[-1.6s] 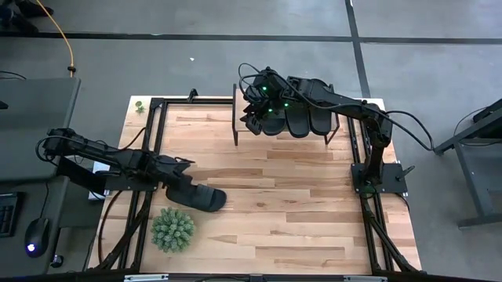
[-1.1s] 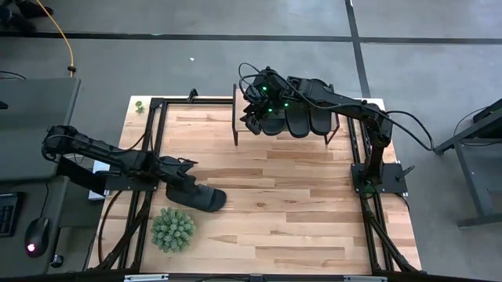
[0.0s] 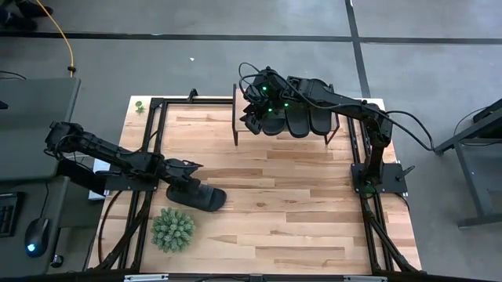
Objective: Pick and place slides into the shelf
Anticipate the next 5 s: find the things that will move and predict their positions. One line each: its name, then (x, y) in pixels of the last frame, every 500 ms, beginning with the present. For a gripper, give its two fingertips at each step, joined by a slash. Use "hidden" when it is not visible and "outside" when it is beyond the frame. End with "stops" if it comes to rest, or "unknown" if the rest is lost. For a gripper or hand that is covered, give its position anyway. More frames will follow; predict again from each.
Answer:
black slide sandal: (196, 197) (203, 196) (212, 191) (218, 177) (217, 166) (214, 168) (214, 167) (214, 165) (213, 162) (213, 157) (213, 152)
robot's left gripper: (203, 196)/(203, 196) (207, 196)/(207, 196) (215, 193)/(215, 193) (220, 173)/(220, 173) (218, 161)/(218, 161) (217, 163)/(217, 163) (217, 163)/(217, 163) (217, 162)/(217, 162) (216, 162)/(216, 162) (217, 160)/(217, 160) (219, 158)/(218, 159)
robot's right gripper: (240, 120)/(243, 113) (239, 126)/(240, 118) (233, 137)/(232, 126) (233, 154)/(230, 142) (233, 158)/(230, 146) (226, 164)/(222, 153) (231, 162)/(227, 152) (225, 157)/(221, 146) (222, 153)/(221, 147) (222, 150)/(222, 149) (222, 145)/(222, 145)

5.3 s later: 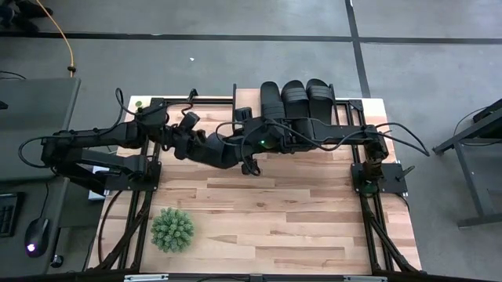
black slide sandal: (213, 150) (215, 137) (217, 124) (221, 111) (232, 98) (239, 97) (245, 98) (250, 101) (248, 106) stops
robot's left gripper: (221, 152)/(219, 154) (212, 127)/(209, 129) (205, 113)/(201, 115) (203, 112)/(199, 114) (194, 99)/(190, 100) stops
robot's right gripper: (224, 139)/(224, 139) (227, 122)/(227, 122) (235, 105)/(235, 105) (239, 98)/(239, 98) (248, 97)/(248, 97) (263, 90)/(263, 90) (256, 99)/(256, 99) (262, 99)/(262, 99) (259, 105)/(259, 105) (256, 109)/(256, 109) (262, 109)/(262, 109)

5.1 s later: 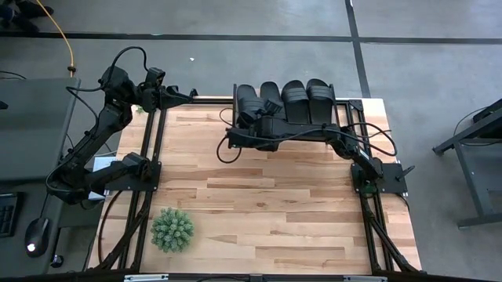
robot's left gripper: (192, 99)/(188, 101) (192, 100)/(188, 101) (192, 100)/(187, 101) (192, 100)/(187, 101) (192, 100)/(188, 101) (192, 100)/(188, 101) (192, 100)/(187, 101) (192, 99)/(188, 100) (192, 99)/(188, 100) (190, 95)/(185, 96) (177, 81)/(171, 83)
robot's right gripper: (262, 109)/(262, 109) (252, 112)/(252, 112) (254, 112)/(254, 112) (254, 110)/(254, 110) (253, 112)/(253, 112) (252, 116)/(252, 116) (251, 121)/(252, 118) (246, 120)/(250, 114) (235, 114)/(239, 108) (222, 104)/(225, 98) (221, 107)/(222, 101)

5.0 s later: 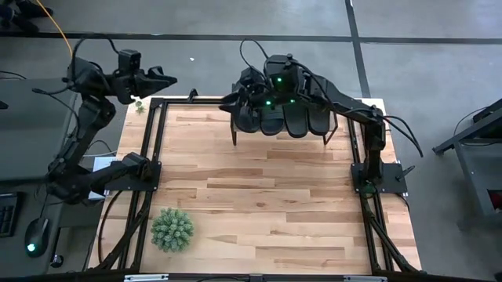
robot's left gripper: (177, 81)/(171, 83) (186, 93)/(181, 96) (215, 117)/(212, 121) (220, 124)/(217, 130) (198, 111)/(195, 121) (189, 104)/(186, 115) (188, 96)/(186, 108) (180, 101)/(178, 114) (166, 111)/(163, 122) (167, 113)/(164, 124) (169, 116)/(166, 126)
robot's right gripper: (221, 107)/(222, 101) (222, 104)/(223, 99) (245, 108)/(244, 101) (256, 128)/(254, 120) (259, 112)/(259, 103) (257, 110)/(259, 100) (270, 114)/(270, 105) (330, 92)/(329, 83) (347, 86)/(347, 77) (368, 82)/(368, 74) (385, 81)/(384, 74)

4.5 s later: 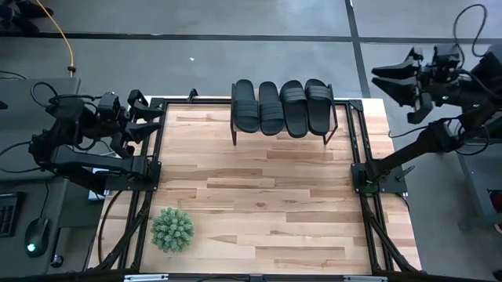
robot's left gripper: (167, 113)/(164, 124) (169, 116)/(166, 126) (169, 114)/(167, 124) (170, 115)/(169, 125) (177, 121)/(175, 130) (180, 130)/(178, 139) (178, 133)/(176, 141) (183, 138)/(182, 146) (189, 142)/(188, 149) (194, 148)/(193, 154) (198, 151)/(196, 157)
robot's right gripper: (368, 82)/(368, 74) (385, 81)/(384, 74) (368, 99)/(367, 92) (347, 124)/(345, 118) (342, 132)/(339, 126) (343, 138)/(340, 133) (341, 140)/(338, 134) (334, 142)/(332, 137) (333, 143)/(330, 138) stops

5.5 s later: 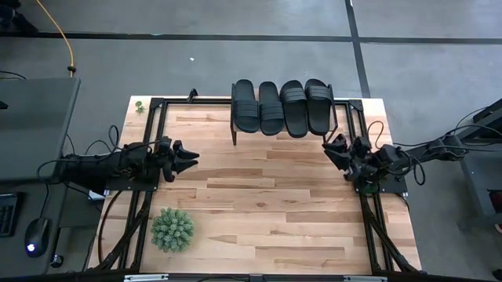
robot's right gripper: (324, 150)/(322, 145) (317, 155)/(316, 150) (310, 166)/(310, 160) (307, 174)/(307, 168) (308, 179)/(308, 173) stops

